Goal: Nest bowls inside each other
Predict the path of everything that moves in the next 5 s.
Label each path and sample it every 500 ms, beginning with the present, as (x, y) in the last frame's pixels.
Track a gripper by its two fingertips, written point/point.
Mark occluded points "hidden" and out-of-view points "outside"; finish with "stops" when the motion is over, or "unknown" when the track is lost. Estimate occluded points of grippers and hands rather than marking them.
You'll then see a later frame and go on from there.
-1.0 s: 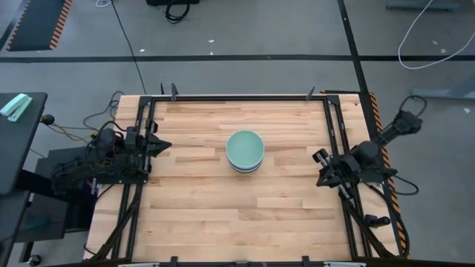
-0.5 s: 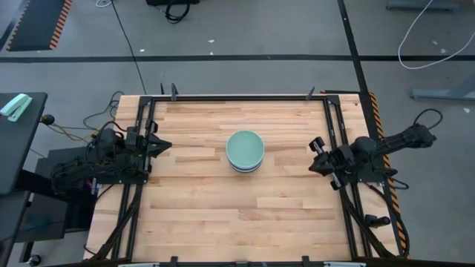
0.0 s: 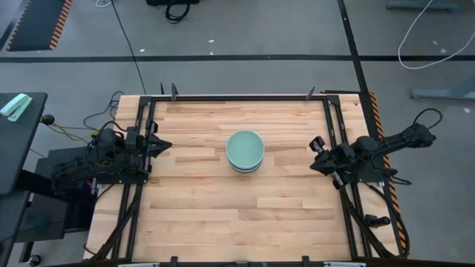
robot's left gripper: (172, 143)/(172, 145) (172, 143)/(172, 144) (171, 142)/(171, 144) (167, 138)/(167, 140) (172, 139)/(172, 140) (173, 139)/(173, 140) (178, 141)/(178, 143) (183, 144)/(183, 145) stops
robot's right gripper: (308, 168)/(308, 167) (336, 164)/(335, 163) (341, 159)/(340, 158) (343, 160)/(343, 159) (328, 167)/(327, 166) (327, 167)/(327, 166) (316, 173)/(316, 172) (304, 170)/(303, 169) (300, 165)/(299, 164) stops

